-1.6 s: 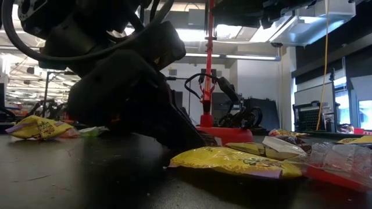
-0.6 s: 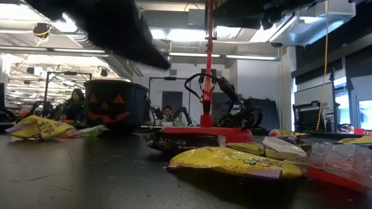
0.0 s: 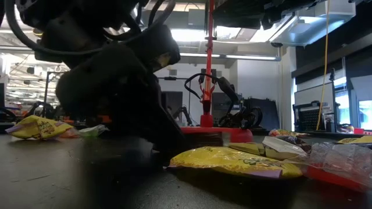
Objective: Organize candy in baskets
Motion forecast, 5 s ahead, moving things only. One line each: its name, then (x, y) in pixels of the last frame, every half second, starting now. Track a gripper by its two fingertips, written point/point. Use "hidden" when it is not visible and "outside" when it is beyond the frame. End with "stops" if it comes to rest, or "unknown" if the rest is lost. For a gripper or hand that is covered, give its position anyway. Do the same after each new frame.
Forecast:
dark brown wrapped candy bar: (193, 140) (199, 121) (194, 97) (146, 53) (123, 60) hidden hidden hidden hidden hidden hidden
yellow candy packet: (358, 140) (358, 140) (358, 140) (358, 140) (358, 140) (358, 140) (358, 140) (358, 140) (358, 139) (335, 111) (305, 77)
left gripper: (187, 151)/(181, 142) (194, 129)/(188, 122) (189, 102)/(185, 97) (140, 57)/(137, 53) (118, 63)/(114, 61) (119, 52)/(114, 51) (131, 4)/(126, 0) (133, 7)/(127, 1) (130, 19)/(126, 7) (130, 22)/(127, 10) (131, 23)/(127, 11)
right gripper: (213, 23)/(212, 13) (213, 24)/(213, 15) (214, 25)/(213, 16) (214, 25)/(213, 17) (216, 26)/(215, 18) (229, 26)/(227, 17) (273, 43)/(276, 34) (333, 102)/(337, 97) (366, 130)/(366, 125) (344, 110)/(345, 104) (308, 77)/(310, 70)

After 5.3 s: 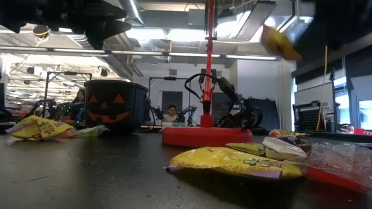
yellow candy packet: (280, 44) (244, 14) (222, 15) (219, 18) (218, 20) (186, 12) hidden hidden hidden hidden hidden
left gripper: (132, 26)/(128, 13) (155, 4)/(148, 2) (197, 11)/(186, 0) (214, 26)/(221, 6) (223, 22)/(227, 13) (189, 15)/(190, 9) outside outside outside outside outside
right gripper: (284, 49)/(286, 42) (247, 16)/(247, 10) (226, 21)/(226, 16) (222, 25)/(222, 19) (221, 28)/(222, 22) (224, 31)/(221, 16) (226, 35)/(224, 18) (227, 36)/(226, 21) (227, 37)/(226, 23) stops

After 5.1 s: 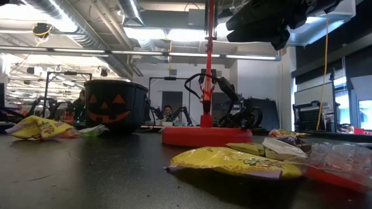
right gripper: (227, 38)/(226, 25) (242, 51)/(239, 41) (298, 93)/(305, 81) (333, 114)/(349, 111) (335, 128)/(355, 128) (343, 135)/(364, 135) (356, 150)/(370, 149) (355, 148)/(364, 148) (340, 139)/(350, 139) (326, 129)/(337, 129) (317, 130)/(329, 131)

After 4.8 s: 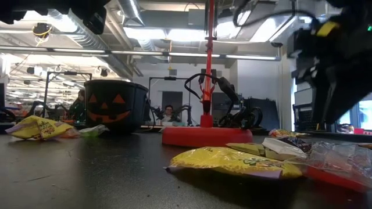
brown Hershey's chocolate bar: hidden (321, 145) (314, 142) (303, 143) (301, 144) (300, 143) (298, 142) (296, 141) (289, 131) (268, 96) (236, 44)
left gripper: (112, 0)/(108, 0) (112, 0)/(108, 0) (112, 0)/(108, 0) (112, 0)/(108, 0) (112, 0)/(108, 0) (114, 1)/(109, 0) (119, 4)/(113, 0) (124, 7)/(116, 0) (128, 11)/(120, 1) (129, 13)/(121, 2) (135, 7)/(129, 0)
right gripper: (317, 123)/(330, 124) (317, 141)/(329, 141) (313, 143)/(322, 143) (292, 116)/(297, 117) (289, 127)/(297, 128) (291, 144)/(302, 144) (290, 142)/(299, 143) (289, 141)/(296, 141) (282, 131)/(288, 131) (261, 94)/(267, 95) (232, 41)/(238, 42)

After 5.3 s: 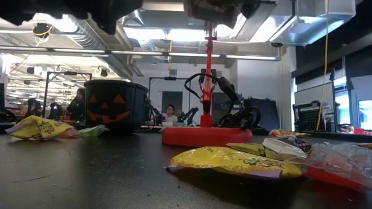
brown Hershey's chocolate bar: (214, 13) (211, 9) (208, 5) (208, 10) (189, 26) (148, 40) (120, 69) hidden hidden hidden hidden
left gripper: (144, 3)/(139, 0) (172, 6)/(167, 0) (196, 9)/(191, 0) (203, 13)/(202, 6) (196, 28)/(193, 24) (152, 43)/(150, 39) (122, 70)/(118, 67) (113, 76)/(107, 76) (114, 75)/(107, 77) stops
right gripper: (212, 10)/(219, 12) (216, 4)/(222, 6) (219, 0)/(227, 2) (222, 0)/(233, 2) outside outside outside outside outside outside outside

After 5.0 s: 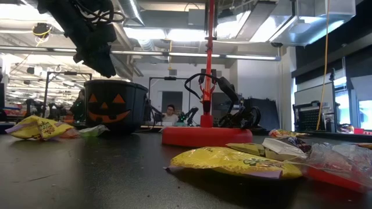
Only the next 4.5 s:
orange candy packet: (367, 146) (367, 146) (367, 146) (367, 146) (367, 146) (367, 146) (367, 146) (367, 144) (360, 131) (300, 65)
left gripper: (116, 74)/(108, 77) (118, 54)/(113, 58) (109, 18)/(104, 18) (113, 15)/(108, 16) (117, 10)/(112, 10) (120, 7)/(115, 7) (119, 12)/(114, 12) outside outside outside
right gripper: outside outside outside (331, 41)/(343, 39) (335, 64)/(346, 62) (345, 89)/(352, 87) (371, 119)/(371, 118) (371, 139)/(371, 138) (369, 134)/(371, 133) (308, 69)/(311, 65)

